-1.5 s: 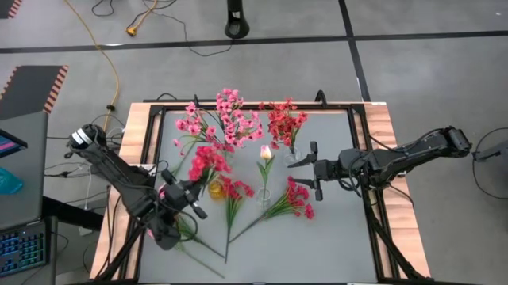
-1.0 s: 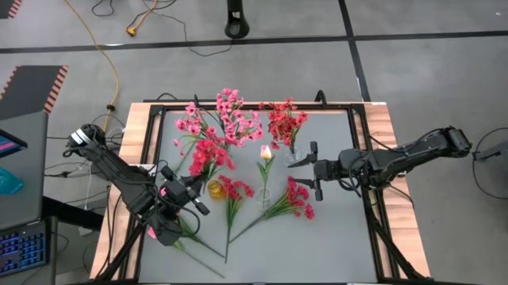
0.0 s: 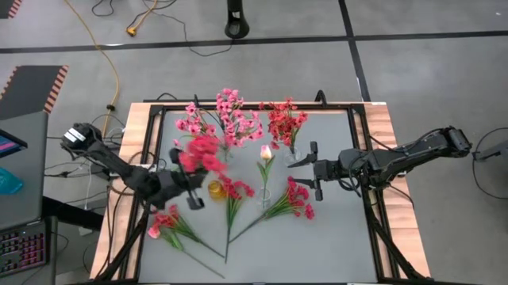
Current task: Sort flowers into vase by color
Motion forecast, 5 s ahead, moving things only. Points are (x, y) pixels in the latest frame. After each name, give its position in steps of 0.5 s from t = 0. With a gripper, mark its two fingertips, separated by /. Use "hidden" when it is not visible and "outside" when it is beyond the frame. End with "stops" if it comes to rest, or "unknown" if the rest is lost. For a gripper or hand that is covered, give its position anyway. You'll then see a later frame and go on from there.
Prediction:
crimson flower bunch: (201, 161) (202, 158) (204, 156) (212, 164) (221, 165) stops
robot's left gripper: (212, 165)/(212, 165) (203, 168)/(203, 168) (209, 167)/(209, 168) (205, 160)/(209, 168) (202, 155)/(207, 165) (203, 168)/(206, 180) (219, 190)/(222, 202) (231, 207)/(234, 217) (224, 208)/(230, 214) (225, 209)/(232, 214) (229, 212)/(233, 215)

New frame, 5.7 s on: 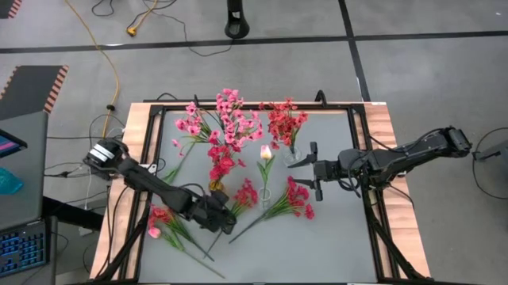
crimson flower bunch: (236, 209) (233, 193) (230, 177) (219, 163) (216, 155) (222, 152) (223, 152) (226, 154) stops
robot's left gripper: (232, 216)/(232, 216) (232, 203)/(232, 203) (228, 183)/(228, 183) (213, 163)/(213, 163) (212, 158)/(212, 158) (219, 154)/(219, 154) (220, 158)/(220, 158) (221, 159)/(221, 159) (220, 158)/(225, 163) (221, 159)/(224, 162) (220, 157)/(220, 157)

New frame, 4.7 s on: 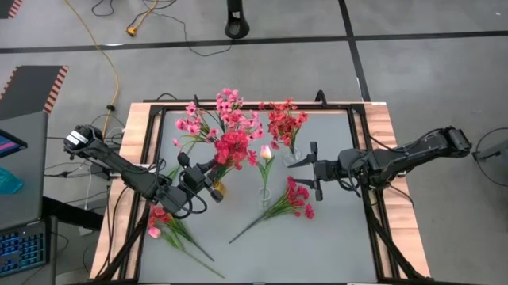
crimson flower bunch: (229, 155) (228, 150) (228, 147) (233, 147) (235, 148) (240, 144) (237, 146) (237, 148) (241, 151) (246, 154) (246, 143)
robot's left gripper: (222, 160)/(222, 160) (220, 157)/(220, 157) (219, 156)/(219, 156) (223, 157)/(223, 157) (224, 158)/(224, 158) (227, 159)/(227, 159) (228, 164)/(228, 164) (227, 166)/(227, 166) (227, 169)/(227, 169) (235, 171)/(235, 171) (231, 159)/(231, 159)
robot's right gripper: (289, 180)/(288, 167) (289, 180)/(288, 167) (289, 180)/(288, 167) (289, 180)/(288, 167) (289, 179)/(288, 165) (286, 178)/(286, 164) (278, 179)/(277, 165) stops

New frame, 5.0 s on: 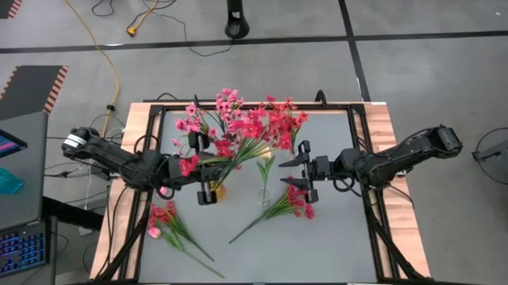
crimson flower bunch: (246, 143) (248, 187) (260, 184) (267, 183) (268, 179) (270, 176) (265, 177) (263, 174) (262, 173) (262, 170) (262, 167)
robot's left gripper: (231, 159)/(231, 159) (238, 164)/(238, 164) (245, 168)/(245, 168) (249, 166)/(249, 166) (252, 170)/(252, 170) (253, 171)/(253, 171) (250, 173)/(251, 182) (249, 174)/(250, 182) (253, 176)/(254, 183) (254, 175)/(254, 182) (254, 178)/(254, 179)
robot's right gripper: (281, 179)/(279, 165) (281, 178)/(280, 163) (280, 178)/(279, 163) (252, 183)/(252, 167) (253, 179)/(253, 164) (253, 173)/(253, 170) stops

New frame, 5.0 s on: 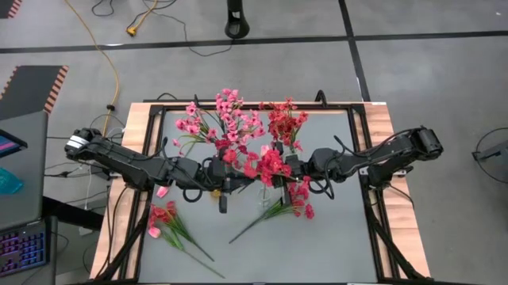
crimson flower bunch: (262, 167) (259, 168) (238, 165) (221, 170) (221, 167) (221, 165) (225, 167) (225, 173) stops
robot's left gripper: (254, 178)/(254, 179) (254, 177)/(254, 177) (238, 173)/(238, 173) (222, 175)/(222, 175) (223, 173)/(223, 173) (221, 173)/(221, 174) (219, 171)/(222, 176) (213, 173)/(218, 183) (205, 178)/(210, 188) (194, 206)/(194, 216) (201, 235)/(201, 238)
robot's right gripper: (252, 177)/(252, 174) (253, 179)/(252, 172) (264, 177)/(263, 163) (270, 176)/(269, 162) stops

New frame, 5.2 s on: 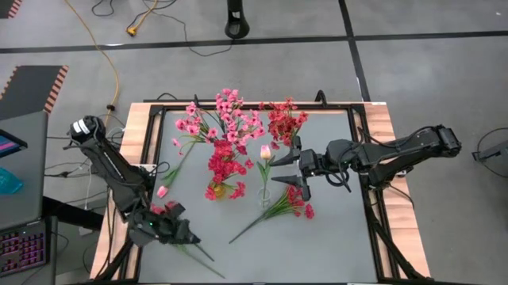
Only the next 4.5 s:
orange-red flower bunch: (175, 225) (175, 225) (177, 224) (179, 223) (181, 222) (185, 213) (189, 205) (193, 196) (195, 181) (188, 165)
robot's left gripper: (196, 243)/(200, 242) (189, 232)/(197, 230) (174, 230)/(184, 229) (171, 228)/(180, 227) (178, 224)/(187, 223) (184, 219)/(187, 219) (192, 215)/(193, 215) (193, 200)/(193, 200) (197, 187)/(197, 187) (193, 180)/(193, 180)

